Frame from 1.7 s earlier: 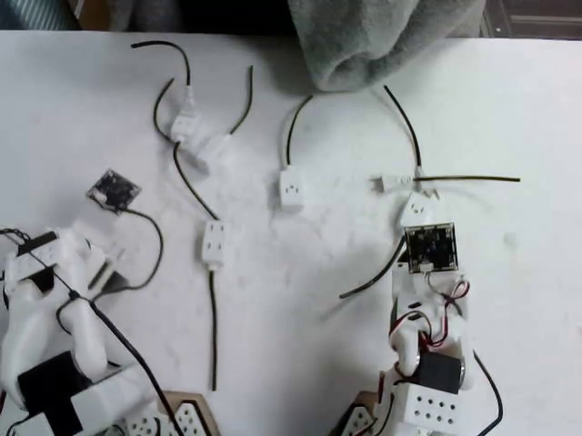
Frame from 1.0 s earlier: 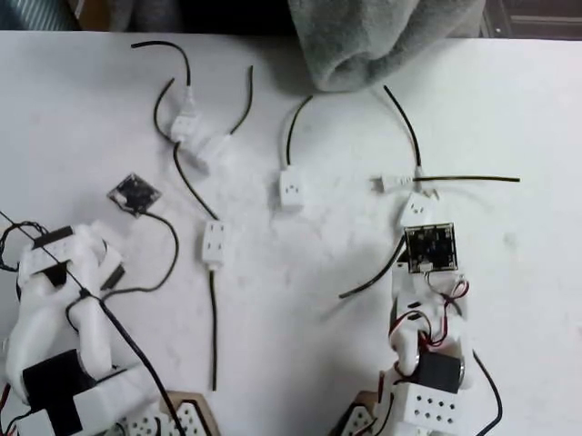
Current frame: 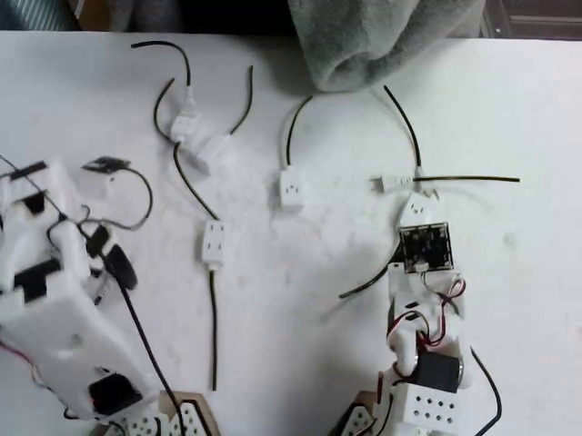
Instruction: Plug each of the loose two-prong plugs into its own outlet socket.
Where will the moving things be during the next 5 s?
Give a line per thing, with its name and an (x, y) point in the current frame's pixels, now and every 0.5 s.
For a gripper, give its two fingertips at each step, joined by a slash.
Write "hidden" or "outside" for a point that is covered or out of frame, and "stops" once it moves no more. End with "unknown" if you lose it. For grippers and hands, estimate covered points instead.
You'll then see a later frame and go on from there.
white two-prong plug with black cord: (102, 282) (103, 280) (112, 279) (121, 277) (128, 275) (131, 272) (133, 270) stops
left gripper: (98, 292)/(132, 289) (96, 279)/(133, 284) (104, 275)/(134, 282) (114, 274)/(136, 281) (120, 272)/(140, 280) (123, 267)/(146, 274) (125, 264)/(147, 268) (126, 263)/(147, 267) (126, 262)/(147, 266) (128, 261)/(159, 265) (131, 264)/(168, 268)

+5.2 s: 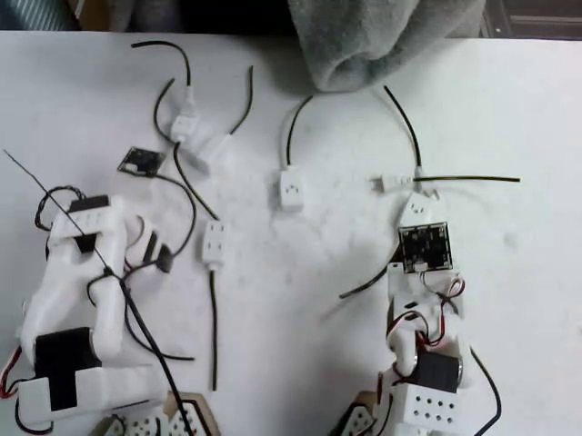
white two-prong plug with black cord: (137, 269) (139, 271) (140, 273) (145, 272) (148, 269) (152, 233) (237, 218) (278, 189) (306, 221) stops
left gripper: (131, 264)/(168, 271) (132, 268)/(164, 276) (133, 273)/(160, 280) (137, 271)/(163, 277) (142, 269)/(160, 275) (145, 232)/(161, 236) (230, 212)/(249, 217) (270, 183)/(291, 189) (300, 213)/(321, 222) stops
right gripper: (401, 255)/(414, 255) (401, 255)/(414, 255) (401, 255)/(414, 255) (401, 255)/(414, 255) (401, 255)/(414, 255) (401, 255)/(414, 255) (401, 255)/(414, 255) (400, 255)/(413, 255) (383, 234)/(393, 232) (321, 223)/(330, 220) (279, 239)/(286, 236)

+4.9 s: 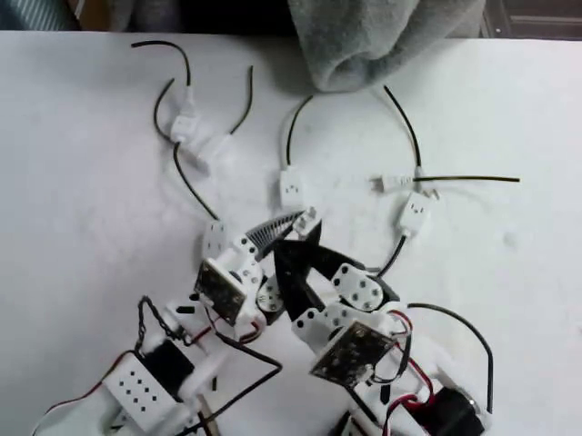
white two-prong plug with black cord: (306, 223) hidden hidden (298, 220) (298, 223) (295, 227) (283, 219) (222, 185) (178, 181) hidden hidden
left gripper: (301, 212)/(321, 220) (297, 217)/(317, 224) (294, 213)/(312, 220) (293, 212)/(309, 220) (295, 215)/(309, 223) (295, 215)/(309, 223) (282, 209)/(296, 217) (215, 182)/(231, 185) (174, 176)/(189, 178) (182, 191)/(196, 194) (194, 214)/(202, 222)
right gripper: (276, 244)/(282, 241) (294, 218)/(304, 215) (334, 206)/(342, 202) (372, 186)/(380, 182) (382, 160)/(390, 157) (306, 191)/(315, 188) (347, 196)/(355, 193) (384, 210)/(394, 207) (386, 246)/(398, 245) stops

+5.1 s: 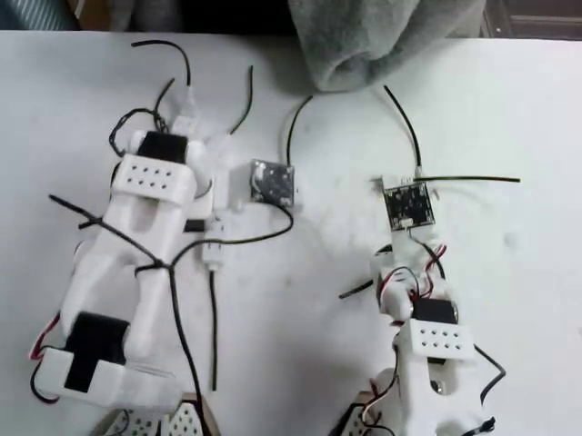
white outlet socket with black cord: (214, 246) (214, 246) (214, 246) (212, 243) (212, 242) (212, 244) (212, 263) (204, 292) stops
left gripper: (197, 221)/(203, 232) (206, 224)/(209, 239) (206, 223)/(208, 238) (206, 222)/(207, 239) (208, 219)/(208, 237) (209, 221)/(210, 238) (210, 238)/(210, 256) (203, 265)/(203, 285) (204, 254)/(213, 277) (201, 208)/(235, 214) (184, 198)/(224, 204)

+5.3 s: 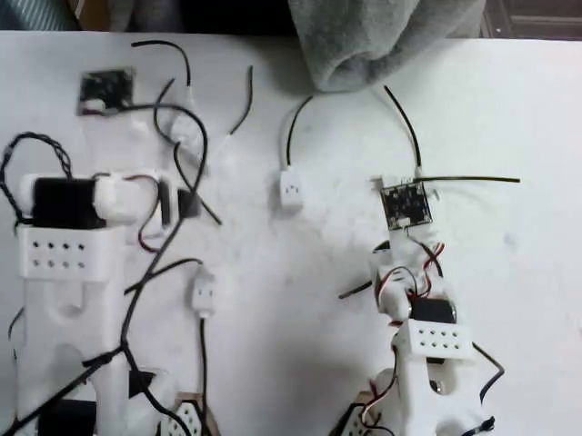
white two-prong plug with black cord: (202, 271) hidden hidden hidden hidden hidden hidden (182, 118) stops
white outlet socket with black cord: (204, 292) (204, 292) (204, 292) (205, 296) (180, 225) (170, 159) (181, 132) (183, 138) stops
left gripper: (156, 213)/(195, 215) (174, 250)/(211, 252) (192, 287)/(226, 289) (195, 292)/(219, 298) (170, 222)/(194, 226) (160, 158)/(185, 161) (171, 132)/(195, 135) (159, 115)/(199, 116) (134, 122)/(188, 120) (152, 191)/(202, 193) (182, 235)/(224, 240)
right gripper: (383, 245)/(395, 243) (383, 245)/(395, 243) (383, 245)/(395, 243) (383, 245)/(395, 243) (383, 245)/(395, 243) (383, 245)/(395, 243) (383, 245)/(395, 243) (383, 245)/(395, 243) (383, 245)/(395, 243) (386, 240)/(398, 238) (399, 221)/(411, 220)

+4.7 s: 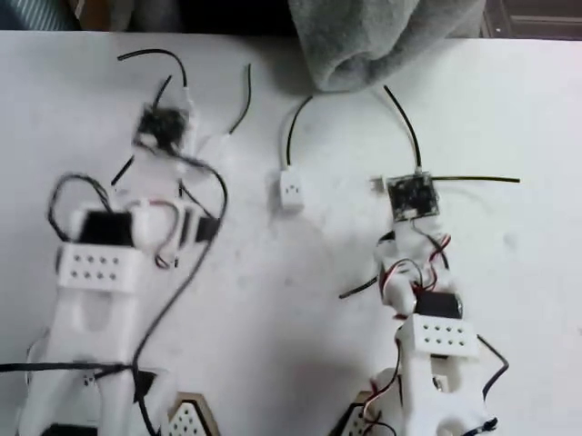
white outlet socket with black cord: (415, 214) (415, 214) (415, 214) (413, 214) (413, 215) (416, 215) (408, 207) (366, 223) (338, 265) (327, 290) (329, 284)
left gripper: (171, 227)/(216, 232) (189, 241)/(229, 245) (189, 241)/(229, 245) (191, 242)/(231, 246) (191, 242)/(231, 246) (191, 241)/(231, 246) (192, 240)/(232, 245) (185, 235)/(225, 240) (179, 232)/(218, 235) stops
right gripper: (388, 236)/(400, 234) (406, 211)/(418, 210) (409, 220)/(424, 221) (405, 216)/(426, 219) (401, 206)/(427, 211) (403, 208)/(429, 212) (397, 197)/(422, 200) (351, 213)/(376, 208) (323, 259)/(346, 249) (313, 280)/(336, 268) (318, 264)/(342, 254)

